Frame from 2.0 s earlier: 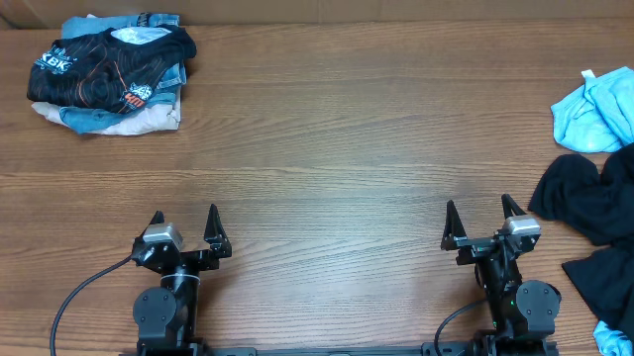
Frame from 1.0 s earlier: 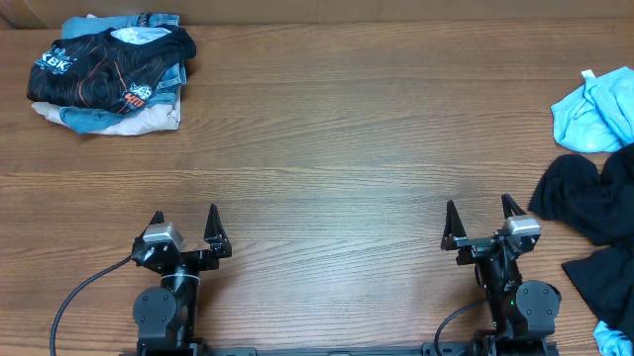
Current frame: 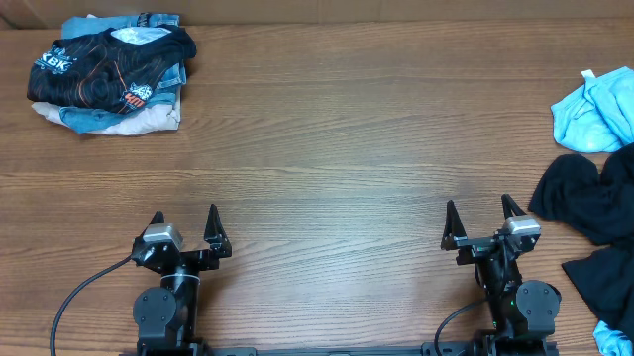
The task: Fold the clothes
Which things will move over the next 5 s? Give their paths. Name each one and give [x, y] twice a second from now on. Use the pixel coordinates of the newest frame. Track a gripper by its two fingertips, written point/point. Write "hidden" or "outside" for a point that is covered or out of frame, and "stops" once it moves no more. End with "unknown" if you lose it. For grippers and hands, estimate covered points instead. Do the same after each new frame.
black t-shirt: [606, 227] [606, 227] [606, 227] [606, 227] [606, 227] [606, 227] [606, 227] [606, 227] [603, 211] [600, 194] [550, 166]
robot's right gripper: [450, 204]/[502, 197] [450, 203]/[502, 197] [421, 224]/[460, 196] [441, 220]/[481, 188] [506, 92]/[561, 103] [554, 103]/[599, 132] [601, 142]/outside [585, 166]/[614, 195] [600, 180]/[600, 181] outside [524, 88]/[524, 88]

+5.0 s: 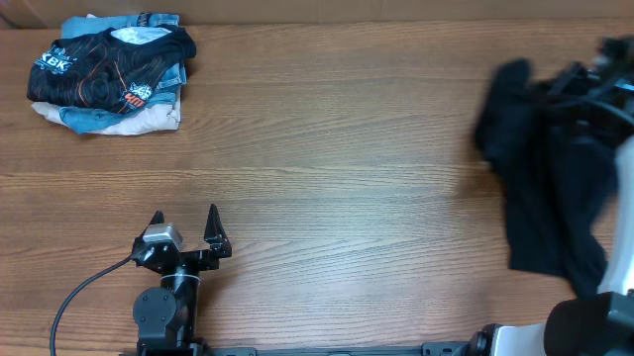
black t-shirt: [550, 166] [418, 156] [394, 166] [394, 166] [394, 166] [394, 166] [394, 166] [393, 165] [391, 161] stops
robot's right gripper: [524, 88]/[524, 88] [376, 105]/[376, 105] [333, 137]/[361, 137] [449, 81]/[497, 100] [456, 104]/[488, 133] [451, 115]/[477, 144] [455, 128]/[468, 144] [458, 104]/[458, 104] [368, 60]/[370, 61] [376, 52]/[408, 77] [452, 51]/[498, 79]

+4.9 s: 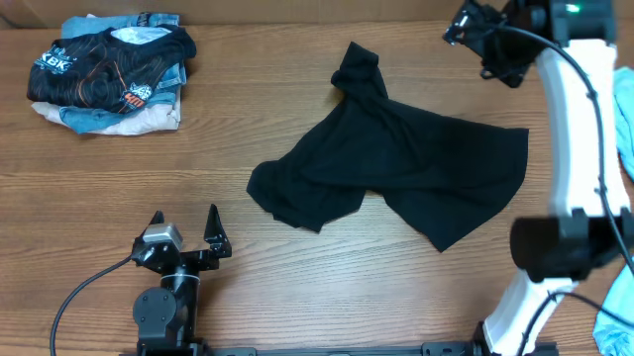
robot's right gripper: [446, 42]/[490, 70] [451, 86]/[502, 111] [460, 162]/[513, 185] [447, 188]/[491, 213] [438, 200]/[482, 216] [431, 204]/[473, 211] [430, 205]/[472, 211] [429, 202]/[471, 208] [436, 206]/[472, 213] [444, 210]/[455, 212] [458, 199]/[458, 199]

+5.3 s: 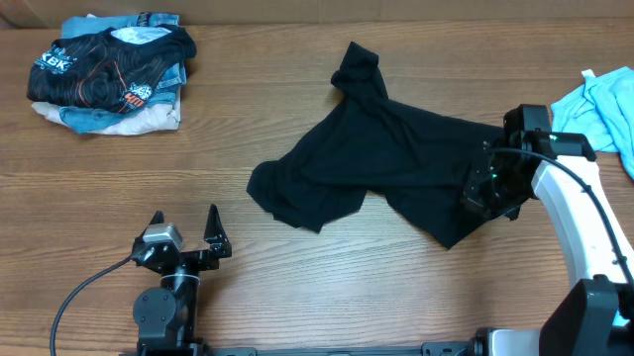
robot's left gripper: [162, 214]/[211, 205] [162, 214]/[211, 205] [165, 204]/[213, 199] [177, 197]/[230, 206] [223, 186]/[263, 188] [244, 219]/[281, 203] [253, 226]/[286, 215] [255, 217]/[283, 207] [255, 216]/[282, 207] [261, 203]/[261, 203] [217, 193]/[245, 186]
robot's right gripper: [462, 207]/[462, 207] [458, 221]/[458, 221] [457, 221]/[457, 221] [456, 215]/[457, 216] [456, 215]/[456, 215] [456, 213]/[456, 214] [456, 212]/[456, 212] [456, 212]/[456, 212] [456, 213]/[456, 213] [456, 216]/[456, 216] [467, 210]/[467, 210]

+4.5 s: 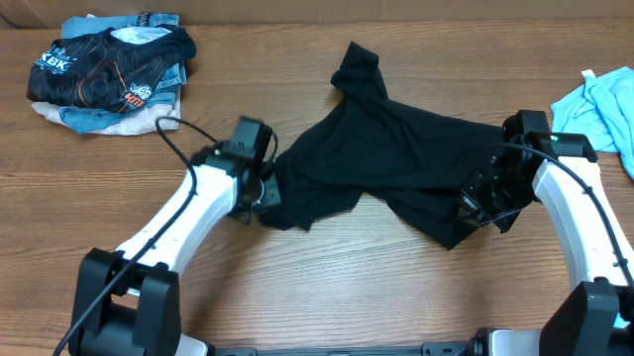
black t-shirt: [386, 158] [380, 162] [374, 165] [369, 168] [369, 168] [369, 168] [368, 168] [365, 170] [361, 172] stops
robot's left gripper: [261, 203]/[261, 203] [217, 193]/[245, 186] [216, 213]/[261, 206] [192, 222]/[229, 215] [207, 210]/[240, 204] [211, 219]/[241, 214] [213, 218]/[243, 212] [229, 219]/[230, 218] [224, 227]/[224, 227] [222, 169]/[234, 165] [211, 192]/[238, 184]
robot's right gripper: [456, 216]/[456, 216] [467, 210]/[467, 210] [470, 210]/[470, 210] [472, 210]/[473, 211] [472, 208]/[473, 209] [472, 209]/[473, 210] [472, 211]/[473, 211] [472, 211]/[473, 211] [472, 207]/[473, 207] [474, 186]/[474, 186] [480, 185]/[481, 186]

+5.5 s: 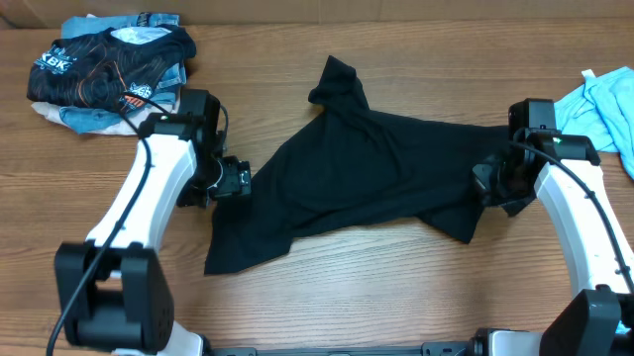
black t-shirt: [357, 173] [357, 174] [356, 173] [350, 171] [339, 186] [330, 195] [327, 158] [323, 121] stops
robot's left gripper: [204, 203]/[246, 195] [213, 213]/[251, 207] [236, 216]/[236, 216] [223, 174]/[223, 174] [216, 177]/[216, 177] [180, 154]/[180, 154] [193, 12]/[194, 12] [159, 50]/[182, 45] [210, 157]/[257, 148] [246, 169]/[295, 168] [234, 198]/[281, 192]
robot's right gripper: [482, 194]/[483, 195] [483, 205]/[483, 206] [483, 206]/[483, 206] [499, 190]/[499, 190] [529, 189]/[529, 189] [555, 163]/[555, 163] [523, 40]/[523, 40] [539, 65]/[539, 65] [479, 127]/[523, 162] [482, 122]/[525, 156] [472, 116]/[512, 147]

